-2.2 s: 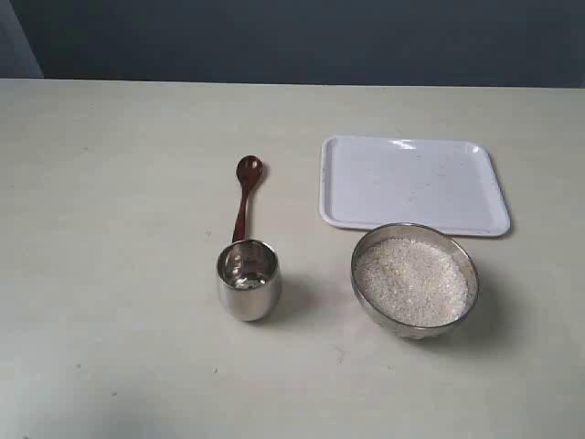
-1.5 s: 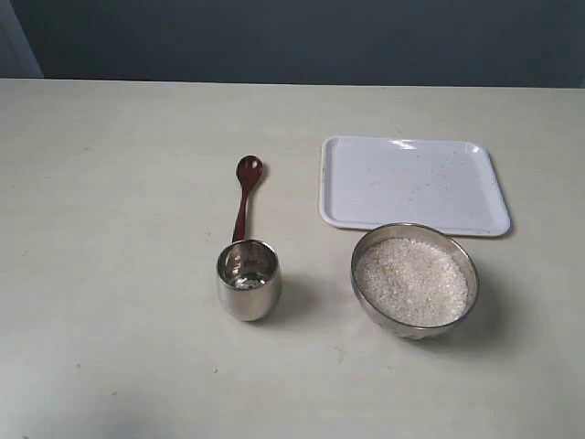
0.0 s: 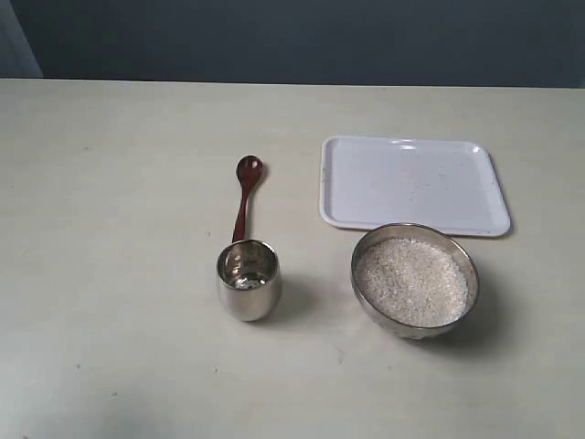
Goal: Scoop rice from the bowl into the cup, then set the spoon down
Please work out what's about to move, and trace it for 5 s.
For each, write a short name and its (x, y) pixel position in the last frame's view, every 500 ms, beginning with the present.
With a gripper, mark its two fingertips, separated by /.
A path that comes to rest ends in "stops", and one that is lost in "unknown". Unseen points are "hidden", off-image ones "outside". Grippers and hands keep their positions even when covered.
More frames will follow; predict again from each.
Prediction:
robot's right gripper: outside outside outside outside outside (305, 70)/(305, 70) (242, 176)/(243, 175) (217, 196)/(254, 190) (227, 206)/(250, 203) (231, 215)/(260, 210) (234, 221)/(244, 220)

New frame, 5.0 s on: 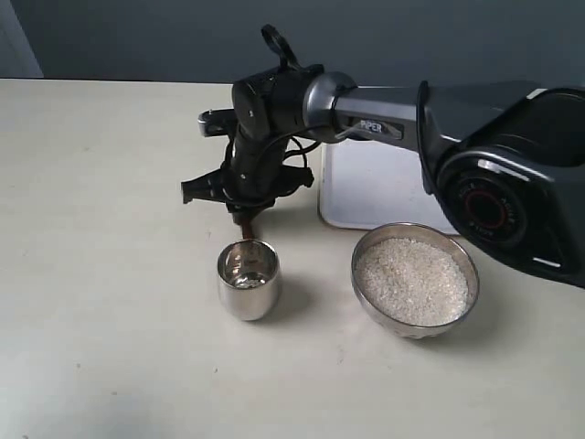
dark red wooden spoon: (244, 198) (246, 180) (298, 102) (373, 26) (444, 95) (485, 145) (521, 181) (511, 211) (497, 241) (483, 264) (469, 283)
robot's right gripper: (234, 221)/(244, 220) (249, 198)/(258, 193) (306, 122)/(314, 114) (357, 25)/(369, 14) (456, 122)/(469, 111) (523, 174)/(533, 161) (540, 203)/(548, 189) (525, 233)/(531, 219) (510, 260)/(514, 246) (493, 282)/(495, 268) (481, 294)/(483, 280)

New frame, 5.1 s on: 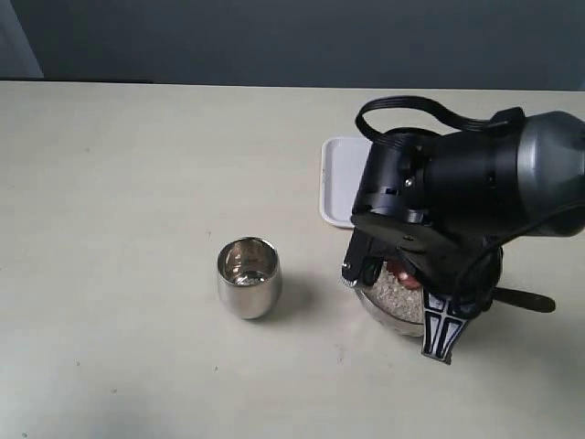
dark red wooden spoon: (466, 286) (457, 290) (450, 294) (450, 291) (449, 285) (451, 282) (459, 292) (455, 299) (449, 295) (442, 288) (439, 287)
robot's right gripper: (479, 302)/(482, 288) (468, 316)/(472, 302) (453, 316)/(458, 303) (457, 317)/(464, 305) (458, 303)/(465, 291) (448, 303)/(455, 291) (460, 294)/(469, 283) (458, 315)/(468, 306) (469, 302)/(479, 292) (458, 306)/(467, 296) (439, 300)/(448, 290)

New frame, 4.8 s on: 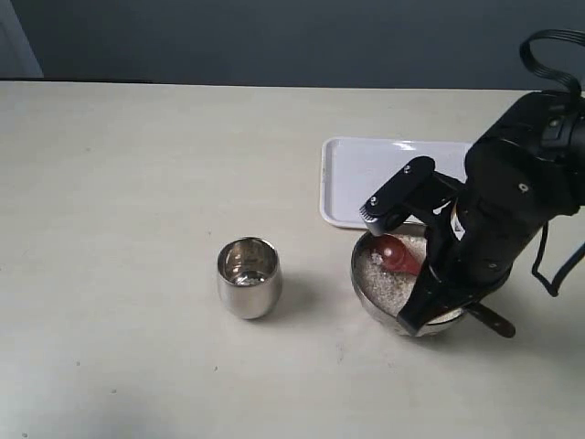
dark red wooden spoon: (439, 284) (440, 292) (439, 293) (443, 272) (462, 272) (460, 269) (459, 259) (459, 248) (442, 267) (442, 274) (443, 278)
robot's right gripper: (441, 301)/(450, 291) (440, 310)/(448, 301) (440, 314)/(448, 305) (447, 291)/(455, 281) (476, 284)/(483, 273) (459, 287)/(465, 276) (460, 279)/(465, 268) (469, 263)/(472, 250) (454, 281)/(455, 267) (445, 298)/(446, 284) (450, 296)/(453, 283)

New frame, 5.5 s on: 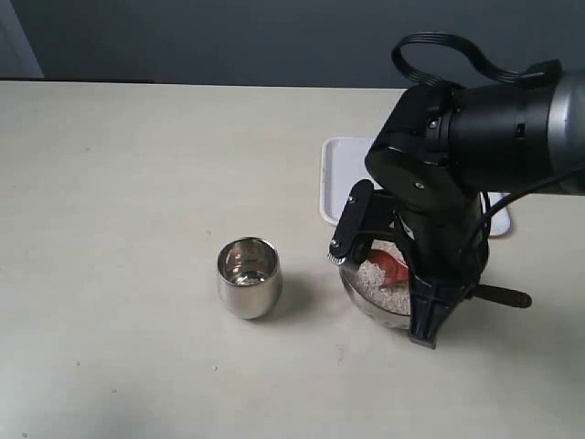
dark red wooden spoon: (444, 282) (446, 277) (447, 273) (449, 268) (411, 259) (374, 250) (336, 241) (322, 237) (311, 233) stops
robot's right gripper: (453, 299)/(456, 286) (450, 295)/(454, 282) (460, 291)/(466, 279) (459, 288)/(465, 278) (462, 286)/(468, 275) (401, 266)/(408, 255) (350, 256)/(354, 244) (328, 257)/(333, 244) (322, 248)/(325, 235) (327, 239)/(330, 225) (328, 241)/(331, 228)

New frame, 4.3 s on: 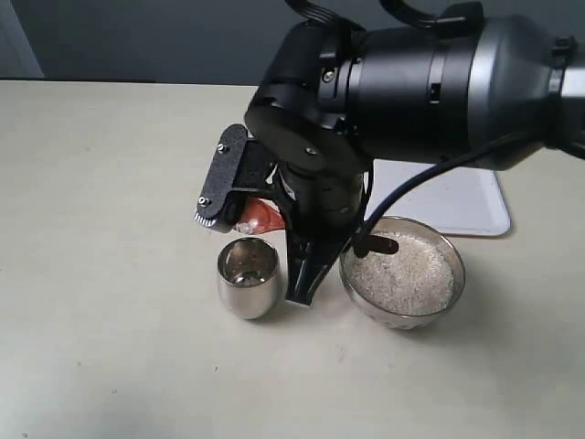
dark red wooden spoon: (311, 230) (315, 231) (309, 235) (313, 242) (317, 247) (334, 232) (382, 196) (430, 161) (438, 151) (427, 163) (427, 173)
robot's right gripper: (323, 244)/(327, 230) (329, 244)/(332, 231) (322, 243)/(325, 230) (323, 244)/(326, 230) (336, 257)/(338, 243) (322, 255)/(323, 241) (333, 205)/(337, 192) (445, 125)/(454, 116) (438, 172)/(445, 165) (430, 171)/(444, 156) (443, 156)/(457, 145)

